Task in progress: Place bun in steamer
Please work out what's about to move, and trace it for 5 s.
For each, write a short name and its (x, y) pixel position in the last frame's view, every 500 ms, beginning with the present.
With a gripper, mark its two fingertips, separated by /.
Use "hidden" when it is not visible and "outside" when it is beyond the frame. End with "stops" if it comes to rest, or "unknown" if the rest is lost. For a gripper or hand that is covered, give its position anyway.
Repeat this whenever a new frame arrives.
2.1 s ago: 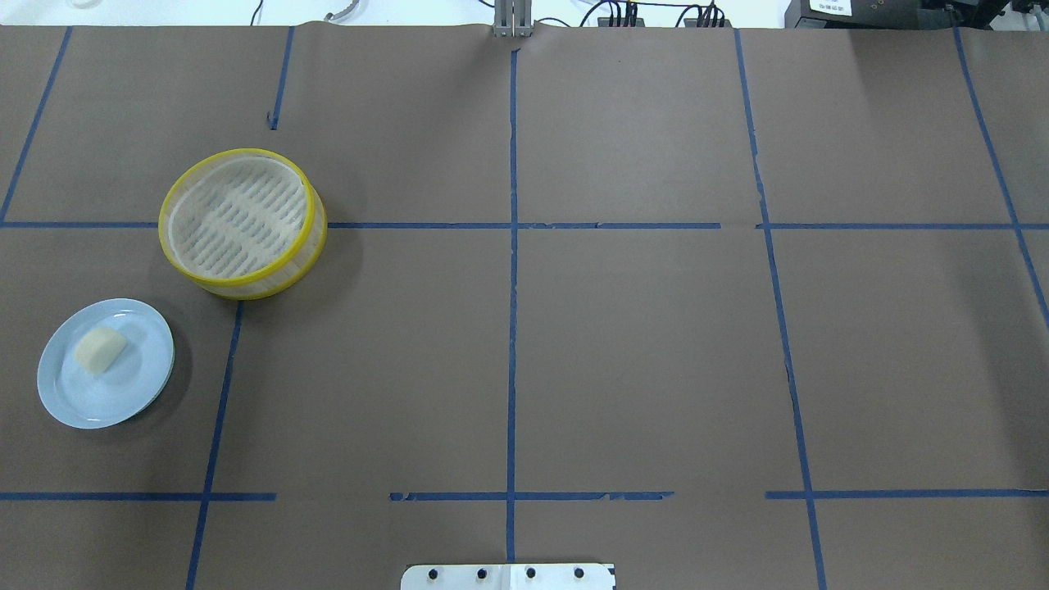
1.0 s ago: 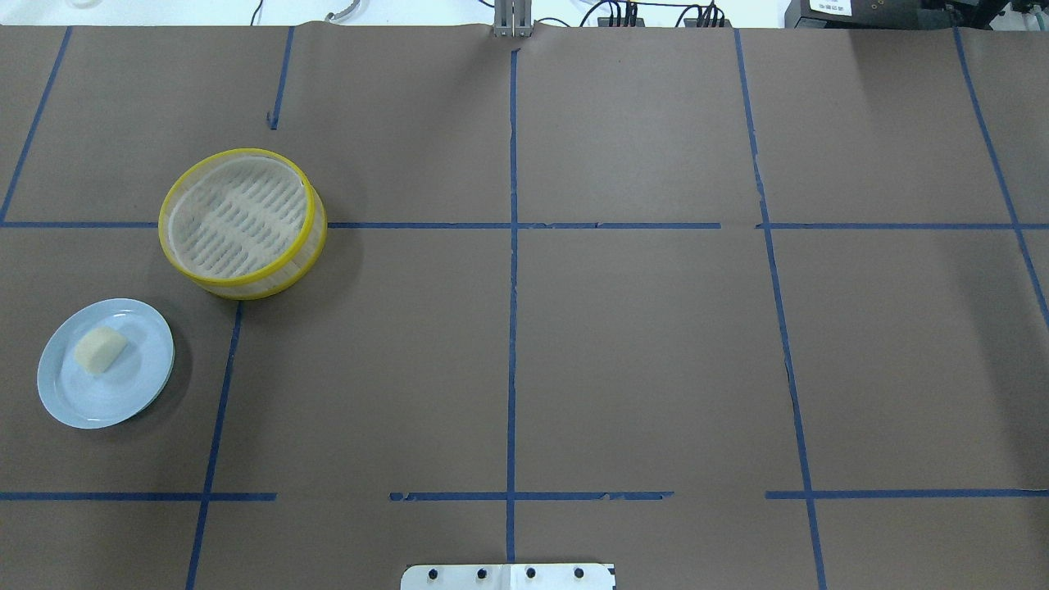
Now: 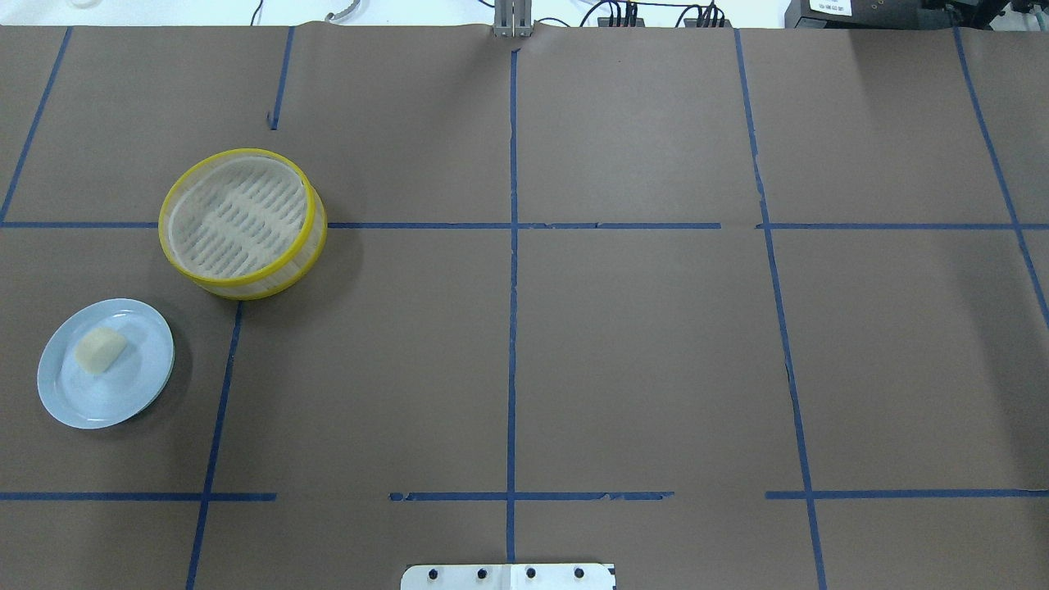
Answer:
white bun: (100, 349) (100, 349) (100, 349) (100, 349) (100, 349) (101, 343) (106, 322) (131, 266) (178, 227) (234, 226) (243, 224)
robot's left gripper: outside (39, 324)/(95, 344) (55, 341)/(110, 360) (70, 337)/(119, 354) (77, 339)/(118, 352) (90, 343)/(112, 350) (104, 329)/(122, 336) (113, 253)/(132, 257) (183, 204)/(203, 204) (232, 223)/(250, 221) (237, 218)/(258, 217)

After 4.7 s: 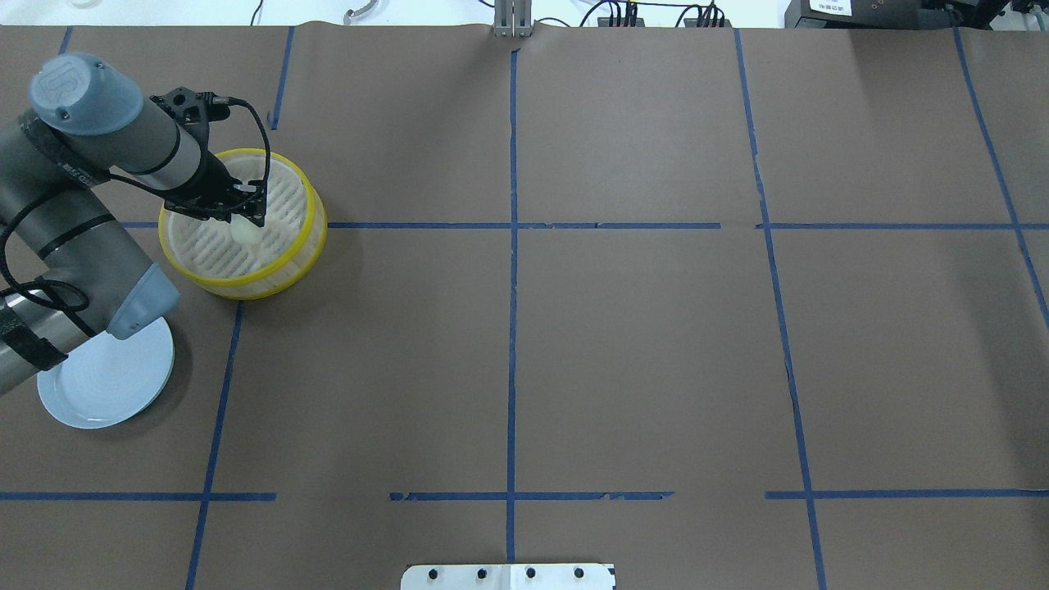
robot's left gripper: (239, 221)/(257, 220) (234, 215)/(256, 214) (228, 217)/(251, 216) (225, 219)/(252, 217) (202, 207)/(261, 204) (49, 137)/(119, 148) outside outside outside outside outside

